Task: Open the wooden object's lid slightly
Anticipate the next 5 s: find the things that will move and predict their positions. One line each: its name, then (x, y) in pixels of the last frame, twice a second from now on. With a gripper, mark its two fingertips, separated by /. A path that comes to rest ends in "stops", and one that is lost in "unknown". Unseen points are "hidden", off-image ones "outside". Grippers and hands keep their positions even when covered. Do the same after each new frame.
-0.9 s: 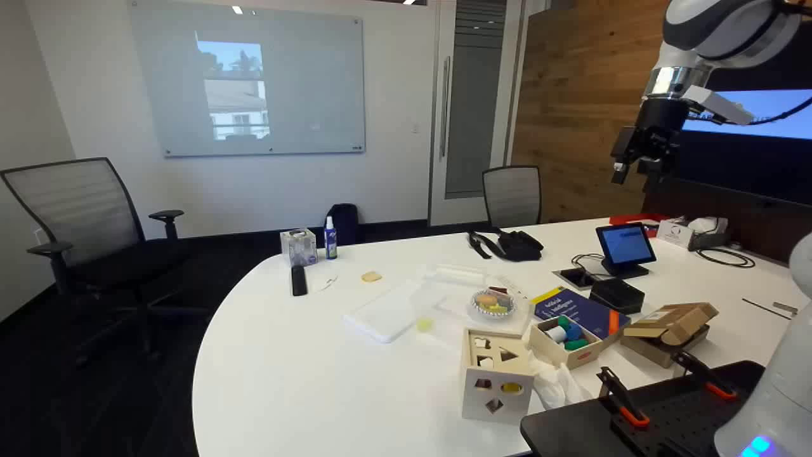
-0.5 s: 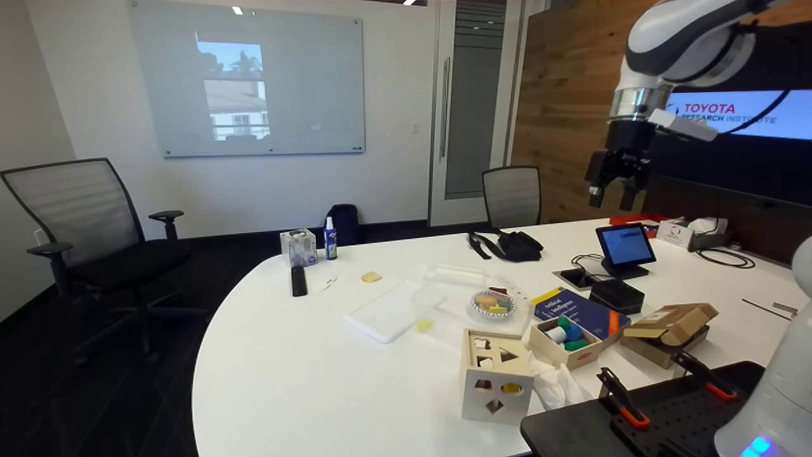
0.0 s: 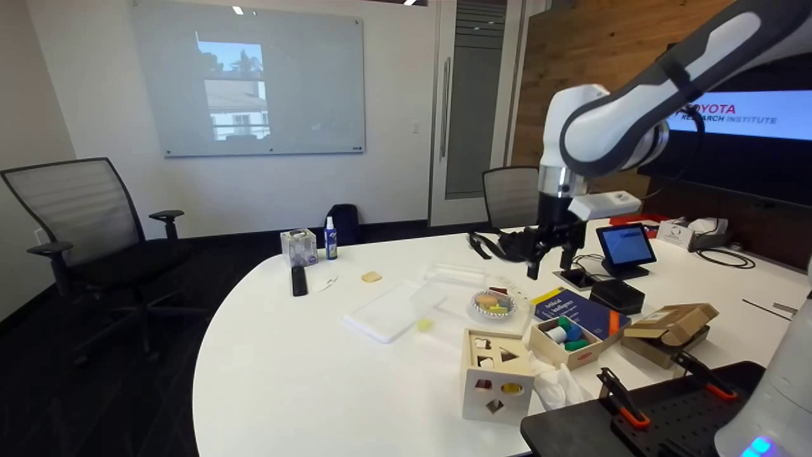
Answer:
wooden shape sorter lid: (499, 352) (499, 352) (499, 352) (499, 352) (499, 352) (502, 352) (511, 354) (519, 355) (525, 356) (528, 356) (532, 357)
gripper: (563, 267)/(533, 275) (533, 308)/(502, 316) (537, 324)/(506, 334) (517, 344)/(486, 356) (508, 351)/(477, 364) (510, 351)/(479, 365) (528, 353)/(498, 371) (533, 351)/(503, 371) (545, 350)/(513, 368) (549, 346)/(517, 364) (547, 341)/(514, 357)

